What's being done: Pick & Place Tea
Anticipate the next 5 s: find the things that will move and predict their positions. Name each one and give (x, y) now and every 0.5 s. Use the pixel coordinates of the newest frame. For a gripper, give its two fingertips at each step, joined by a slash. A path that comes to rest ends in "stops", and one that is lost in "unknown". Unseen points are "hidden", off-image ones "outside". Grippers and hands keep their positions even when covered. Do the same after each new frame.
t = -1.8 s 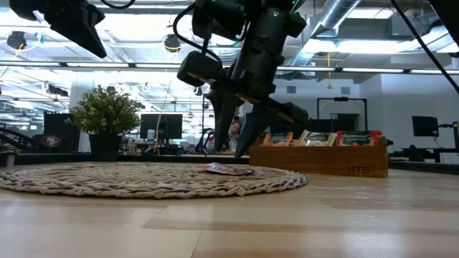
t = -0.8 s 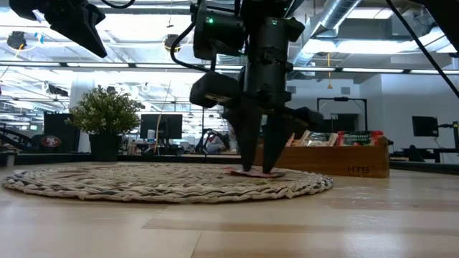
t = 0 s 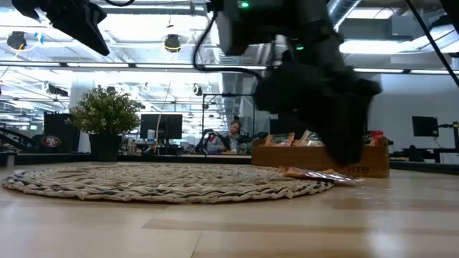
orange tea packet: (321, 176) (322, 176) (323, 176) (324, 176) (334, 176) (345, 176) (353, 162) (327, 125) (279, 100) (279, 117) (280, 125)
round woven placemat: (168, 182) (168, 182) (168, 182) (168, 182) (159, 181) (151, 180) stops
robot's left gripper: (108, 54)/(108, 54) (111, 52)/(111, 52) (109, 52)/(109, 52) (108, 52)/(108, 52) (109, 52)/(109, 52) (110, 52)/(110, 52) (110, 52)/(110, 52) (112, 50)/(112, 50) (116, 45)/(116, 45) (125, 34)/(125, 34) (127, 32)/(127, 32)
robot's right gripper: (340, 164)/(351, 161) (344, 130)/(358, 128) (329, 147)/(354, 145) (346, 175)/(369, 170) (336, 197)/(357, 195) (359, 197)/(367, 195) (399, 192)/(399, 191) (350, 101)/(350, 101) (291, 98)/(291, 98) (283, 112)/(283, 112) (296, 125)/(296, 125)

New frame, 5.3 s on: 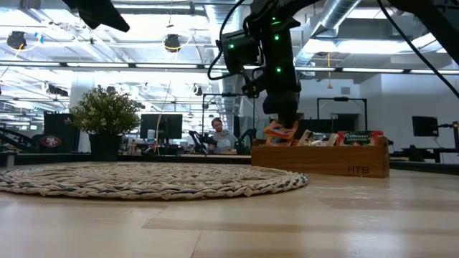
orange tea packet: (281, 130) (280, 139) (278, 135) (276, 136) (275, 136) (278, 138) (282, 141) stops
robot's right gripper: (290, 127)/(290, 127) (296, 136)/(296, 136) (290, 131)/(290, 131) (288, 134)/(288, 134) (285, 134)/(285, 134) (289, 135)/(289, 135) (289, 137)/(290, 134) (289, 135)/(290, 130) (288, 136)/(290, 132) (289, 137)/(291, 133) (279, 125)/(282, 121)

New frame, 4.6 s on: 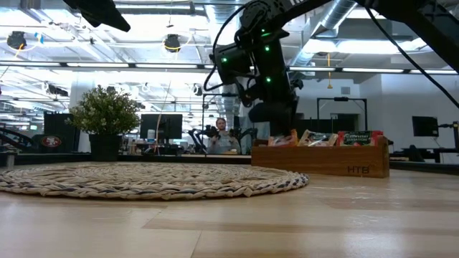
robot's left gripper: (130, 29)/(130, 29) (130, 29)/(130, 29) (130, 29)/(130, 29) (130, 29)/(130, 29) (131, 28)/(131, 28) (132, 26)/(132, 26) (132, 26)/(132, 26) (131, 27)/(131, 27) (139, 13)/(139, 13) outside (106, 9)/(106, 9)
robot's right gripper: (288, 136)/(290, 132) (285, 123)/(288, 119) (296, 130)/(296, 127) (292, 140)/(292, 136) (292, 141)/(293, 138) (287, 132)/(288, 130) (290, 123)/(290, 122) (302, 43)/(302, 43) (333, 40)/(333, 40) (371, 39)/(371, 39) (407, 12)/(406, 12)

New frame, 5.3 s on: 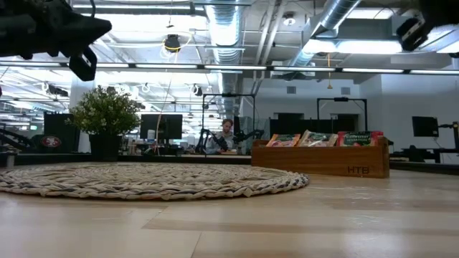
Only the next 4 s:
robot's left gripper: (110, 24)/(110, 24) (119, 35)/(119, 35) (118, 29)/(118, 29) (120, 34)/(120, 34) (122, 58)/(122, 58) (122, 67)/(122, 67) stops
robot's right gripper: outside outside outside (423, 1)/(423, 1) (422, 9)/(422, 9) stops

